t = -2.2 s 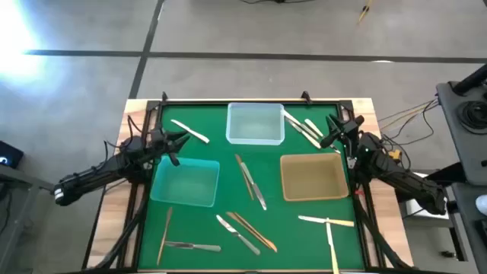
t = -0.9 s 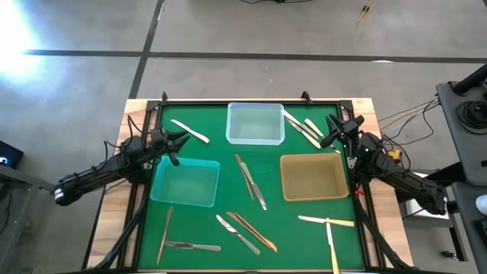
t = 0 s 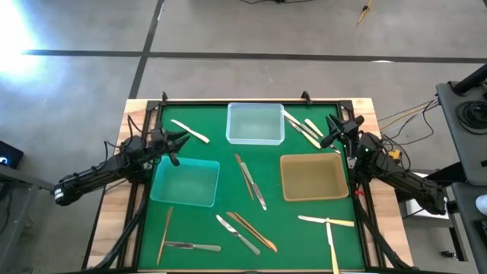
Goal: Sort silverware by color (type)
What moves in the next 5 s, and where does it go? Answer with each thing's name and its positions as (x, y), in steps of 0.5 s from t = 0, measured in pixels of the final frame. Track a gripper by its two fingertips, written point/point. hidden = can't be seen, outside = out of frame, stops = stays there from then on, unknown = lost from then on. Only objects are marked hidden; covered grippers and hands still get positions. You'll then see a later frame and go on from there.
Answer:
cream-handled knife: (322, 135) (322, 135) (322, 135) (322, 135) (322, 135) (322, 135) (322, 135) (322, 135) (321, 133) (319, 129) (306, 112)
robot's right gripper: (324, 119)/(326, 117) (325, 117)/(328, 115) (324, 118)/(326, 116) (323, 119)/(324, 119) (321, 129)/(323, 129) (309, 124)/(314, 122) (313, 127)/(319, 125) (311, 128)/(316, 126) (311, 127)/(313, 126) (311, 121)/(313, 121) (305, 99)/(308, 98)

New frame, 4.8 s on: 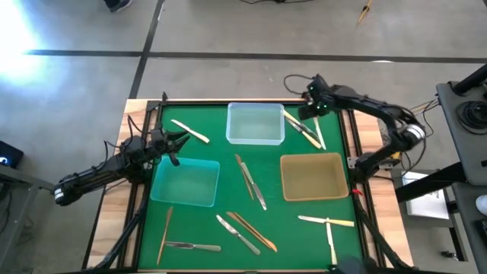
cream-handled knife: (318, 127) (288, 89) (267, 109) (254, 116) (256, 124) stops
cream-handled knife: (305, 135) (305, 135) (305, 135) (305, 135) (305, 135) (305, 135) (305, 135) (305, 135) (305, 135) (301, 127) (286, 121)
robot's right gripper: (311, 112)/(313, 111) (287, 79)/(289, 78) (262, 100)/(263, 98) (256, 105)/(259, 101) (282, 106)/(286, 102) (303, 125)/(308, 122) (310, 140)/(315, 137) (309, 144)/(313, 141) (310, 146)/(311, 145) (310, 141)/(312, 140) (286, 104)/(288, 103)

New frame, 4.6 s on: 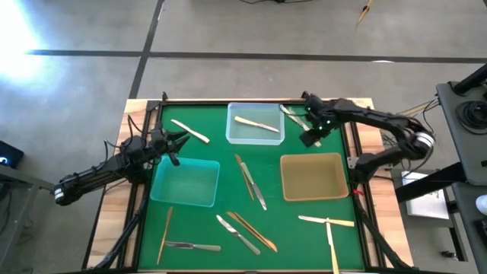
cream-handled knife: (301, 126) (282, 119) (263, 113) (255, 118) (254, 128) (253, 134) stops
robot's right gripper: (310, 138)/(312, 137) (279, 102)/(280, 101) (266, 115)/(267, 114) (264, 124)/(264, 122) (264, 122)/(268, 117) (259, 144)/(264, 140) (249, 163)/(255, 159) (241, 172)/(246, 169) (239, 167)/(244, 164) (236, 170)/(241, 167) (235, 170)/(240, 167)

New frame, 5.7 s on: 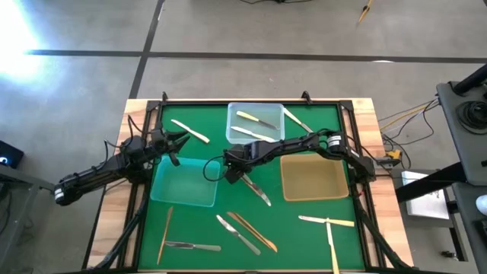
green-handled knife: (253, 185) (250, 182) (248, 180) (249, 180) (251, 180) (252, 180) (280, 172) (310, 170) (330, 174) (324, 178) (314, 179)
robot's right gripper: (237, 170)/(242, 167) (241, 170)/(243, 168) (240, 166)/(240, 166) (241, 166)/(241, 166) (239, 167)/(241, 165) (239, 165)/(239, 165) (245, 155)/(245, 154) (291, 160)/(292, 159) (301, 169)/(301, 169) (300, 174)/(301, 170) (306, 179)/(309, 174)

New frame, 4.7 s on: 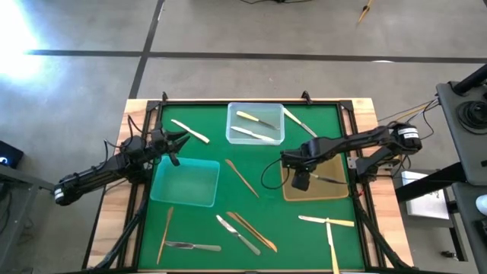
green-handled knife: (320, 178) (309, 180) (308, 180) (308, 180) (308, 180) (308, 178) (307, 182) (309, 196) stops
cream-handled knife: (327, 221) (327, 221) (327, 221) (327, 221) (327, 221) (326, 219) (326, 218) (326, 215) (324, 214) (299, 184) (276, 135)
robot's right gripper: (299, 175)/(301, 168) (314, 191)/(319, 188) (334, 216)/(337, 211) (342, 220)/(344, 215) (340, 225)/(341, 220) (337, 223)/(339, 218) (336, 221)/(337, 220) (335, 224)/(336, 222) (334, 224)/(334, 223) (300, 188)/(300, 187) (272, 139)/(273, 137)

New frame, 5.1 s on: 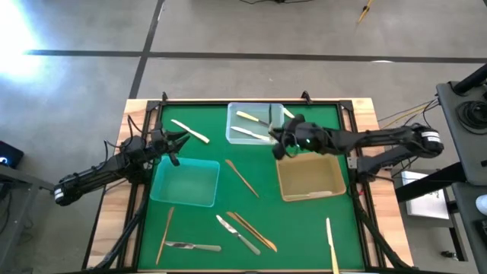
cream-handled knife: (271, 126) (259, 122) stops
cream-handled knife: (332, 247) (332, 247) (332, 247) (332, 247) (332, 247) (332, 247) (332, 247) (332, 247) (331, 246) (328, 246) (317, 250)
robot's right gripper: (270, 130)/(271, 129) (260, 125)/(261, 124) (269, 131)/(270, 128) (293, 152)/(295, 150) (318, 185)/(320, 183) (325, 196)/(327, 194) (332, 236)/(338, 233) (337, 261)/(345, 257) (333, 266)/(340, 262) (332, 258)/(334, 257) (329, 265)/(330, 263)

